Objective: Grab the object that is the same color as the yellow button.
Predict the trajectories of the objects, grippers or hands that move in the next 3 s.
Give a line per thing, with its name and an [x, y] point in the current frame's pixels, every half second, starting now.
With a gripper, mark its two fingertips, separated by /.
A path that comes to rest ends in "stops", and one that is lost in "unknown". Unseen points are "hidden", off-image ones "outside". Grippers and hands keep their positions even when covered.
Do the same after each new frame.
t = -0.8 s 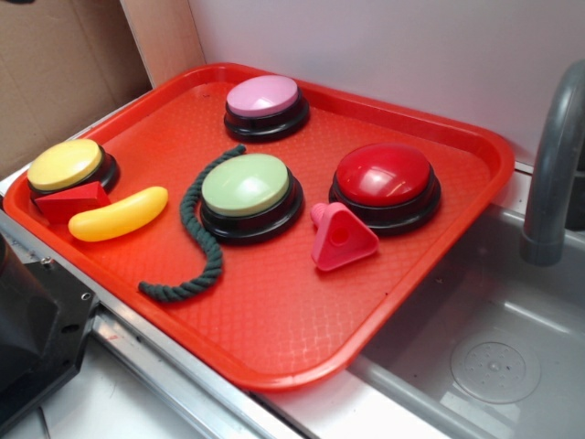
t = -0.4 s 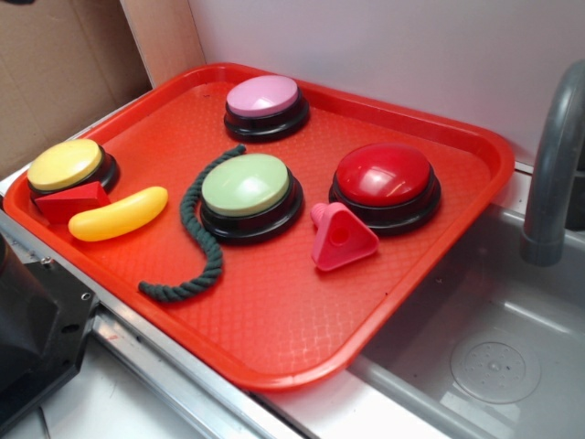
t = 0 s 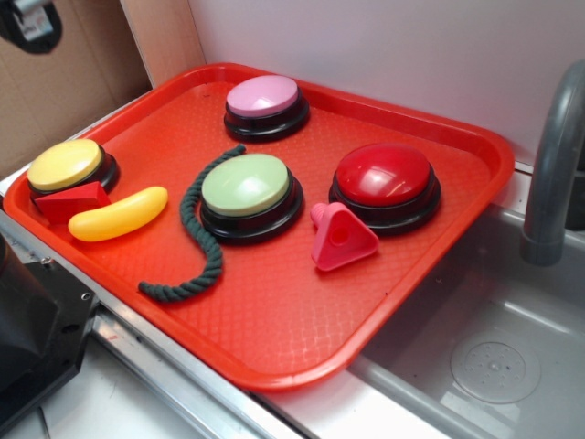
yellow toy banana: [119, 215] [119, 215] [119, 215] [119, 215] [117, 214] [105, 198] [109, 148]
black robot gripper: [41, 48]/[11, 31] [93, 131]/[65, 110] [138, 199]/[108, 171] [150, 229]/[120, 195] [148, 239]/[123, 205] [142, 221]/[120, 192] [160, 165]/[134, 140]

